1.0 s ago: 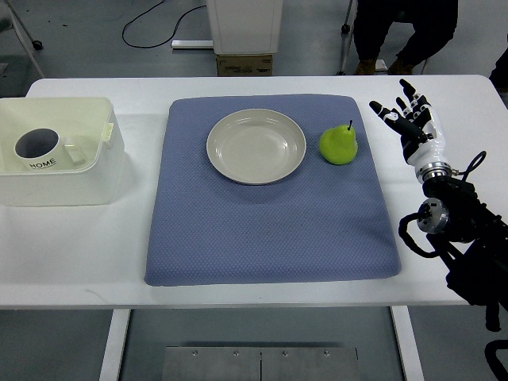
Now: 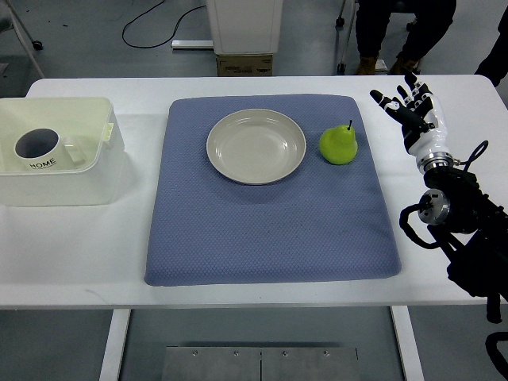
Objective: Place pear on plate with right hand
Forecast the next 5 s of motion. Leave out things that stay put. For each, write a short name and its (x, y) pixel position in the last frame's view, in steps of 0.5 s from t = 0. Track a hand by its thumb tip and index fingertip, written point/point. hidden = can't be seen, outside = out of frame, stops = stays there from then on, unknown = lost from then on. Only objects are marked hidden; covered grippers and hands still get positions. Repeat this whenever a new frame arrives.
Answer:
right robot hand: (372, 93)/(407, 73) (362, 92)/(395, 69) (353, 91)/(383, 66) (343, 91)/(371, 62) (336, 102)/(365, 72) (333, 112)/(363, 80) (327, 125)/(356, 92) (329, 136)/(358, 103) (321, 148)/(348, 113) (316, 155)/(336, 122) (317, 141)/(336, 113)

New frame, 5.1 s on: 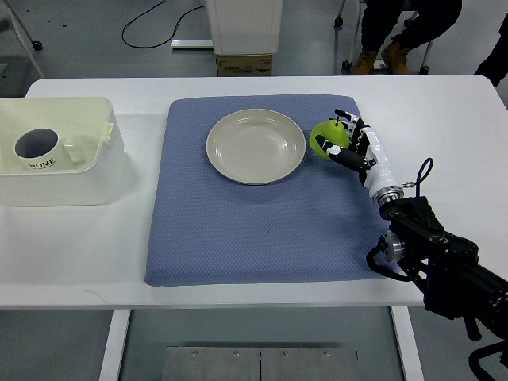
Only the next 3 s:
green pear: (329, 140) (323, 89) (296, 89) (289, 109) (283, 130) (276, 149) (279, 144)
right robot hand: (317, 138)/(337, 111) (311, 87)/(331, 58) (283, 89)/(300, 56) (275, 112)/(290, 75) (268, 135)/(280, 95) (260, 157)/(271, 113) (262, 156)/(275, 109)

